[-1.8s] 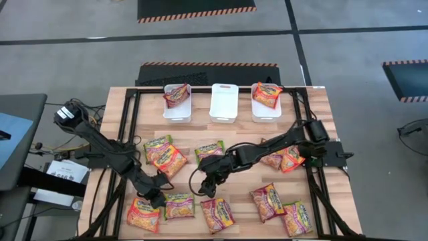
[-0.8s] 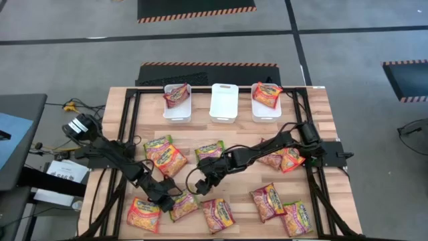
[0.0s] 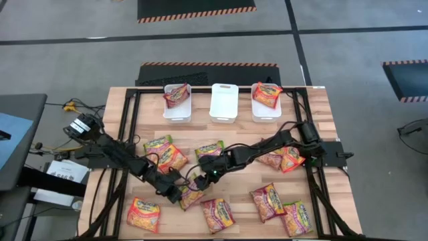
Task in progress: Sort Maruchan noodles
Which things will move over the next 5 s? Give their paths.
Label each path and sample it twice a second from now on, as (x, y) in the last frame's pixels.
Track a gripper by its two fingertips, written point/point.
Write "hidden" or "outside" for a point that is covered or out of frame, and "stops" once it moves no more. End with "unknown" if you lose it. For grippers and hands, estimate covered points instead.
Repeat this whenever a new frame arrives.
green noodle packet: (189, 192) (192, 186) (194, 182) (194, 183) (194, 184) (192, 173) (196, 131) (211, 97) (223, 84) stops
robot's left gripper: (179, 198)/(179, 198) (184, 191)/(184, 191) (189, 187)/(189, 187) (192, 188)/(192, 188) (191, 181)/(191, 181) (185, 161)/(185, 161) (181, 140)/(181, 140) (179, 124)/(179, 124) (177, 110)/(177, 110) (174, 103)/(174, 103) (173, 101)/(173, 101)
robot's right gripper: (196, 187)/(203, 183) (197, 184)/(203, 180) (200, 180)/(204, 178) (201, 180)/(203, 179) (199, 183)/(200, 182) (198, 168)/(200, 167) (200, 126)/(201, 124) (219, 90)/(220, 89) (228, 83)/(230, 82) (230, 82)/(231, 81) (227, 86)/(228, 85)

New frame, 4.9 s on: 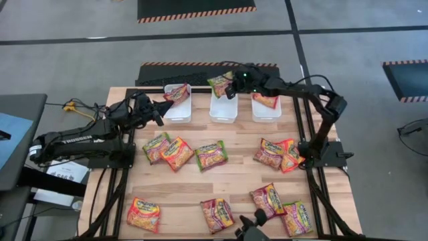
robot's right gripper: (228, 85)/(229, 85) (226, 86)/(229, 84) (226, 88)/(233, 85) (232, 79)/(240, 75) (229, 54)/(235, 49) (224, 67)/(229, 61) (223, 73)/(228, 67) (224, 79)/(228, 73) (225, 84)/(229, 78) (227, 83)/(228, 82) (226, 82)/(226, 82)

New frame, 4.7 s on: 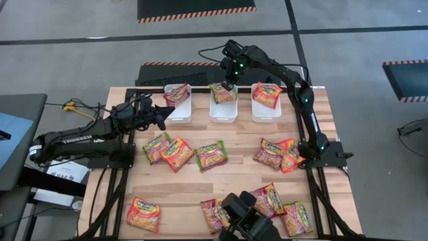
robot's left gripper: (175, 107)/(175, 107) (175, 107)/(175, 107) (175, 107)/(175, 107) (175, 107)/(175, 107) (175, 107)/(175, 107) (175, 110)/(175, 110) (173, 115)/(173, 115) (173, 122)/(173, 122) (172, 135)/(172, 136) (171, 133)/(175, 136) (172, 140)/(176, 143)
robot's right gripper: (227, 83)/(227, 83) (226, 86)/(226, 86) (226, 85)/(226, 84) (224, 86)/(228, 80) (231, 93)/(234, 87) (236, 95)/(240, 89) (237, 103)/(242, 97) (240, 121)/(247, 114) (245, 148)/(252, 142) (246, 155)/(254, 149) (245, 156)/(253, 150)

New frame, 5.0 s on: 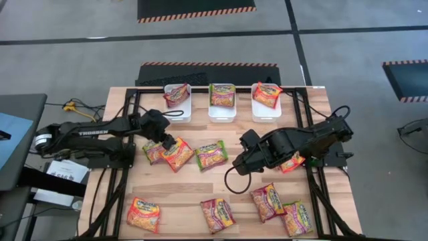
orange noodle packet: (177, 154) (177, 155) (178, 156) (181, 157) (184, 158) stops
robot's left gripper: (172, 140)/(176, 143) (173, 145)/(177, 148) (178, 148)/(179, 149) (186, 151)/(186, 151) (189, 155)/(189, 155) stops
robot's right gripper: (245, 156)/(253, 150) (245, 156)/(253, 150) (244, 155)/(251, 149) (238, 151)/(246, 145) (225, 148)/(231, 141) (213, 159)/(214, 151) (203, 159)/(203, 151) (199, 156)/(199, 149) (195, 154)/(194, 147) (194, 158)/(193, 151) (192, 156)/(192, 150)

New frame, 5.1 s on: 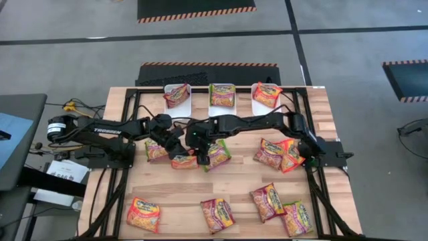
orange noodle packet: (185, 159) (185, 159) (191, 160) (210, 141) (232, 117) (255, 92) (259, 93) (263, 94) (264, 95) (266, 100) (267, 104)
robot's left gripper: (189, 155)/(189, 155) (190, 154)/(190, 154) (193, 150)/(193, 150) (191, 131)/(191, 131) (190, 125)/(190, 125) (189, 117)/(189, 117) (187, 109)/(187, 109) (186, 107)/(186, 107) stops
robot's right gripper: (192, 156)/(192, 150) (194, 160)/(194, 156) (199, 160)/(199, 159) (200, 145)/(200, 145) (226, 117)/(227, 116) (260, 94)/(260, 94) (270, 93)/(270, 93) (267, 92)/(267, 91) (269, 91)/(270, 86) (274, 88)/(276, 81) (270, 83)/(272, 75)

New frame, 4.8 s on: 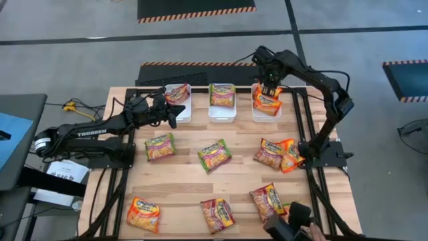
robot's left gripper: (185, 107)/(185, 107) (179, 98)/(183, 101) (184, 96)/(186, 99) (187, 103)/(185, 107) (186, 110)/(183, 114) (186, 115)/(183, 119) stops
robot's right gripper: (271, 84)/(273, 77) (267, 77)/(269, 69) (267, 80)/(271, 72) (248, 109)/(253, 104) (258, 138)/(263, 132) (277, 163)/(284, 158) (284, 178)/(292, 174) (283, 192)/(291, 189) (278, 197)/(286, 195) (274, 201)/(281, 199) (270, 197)/(274, 196)

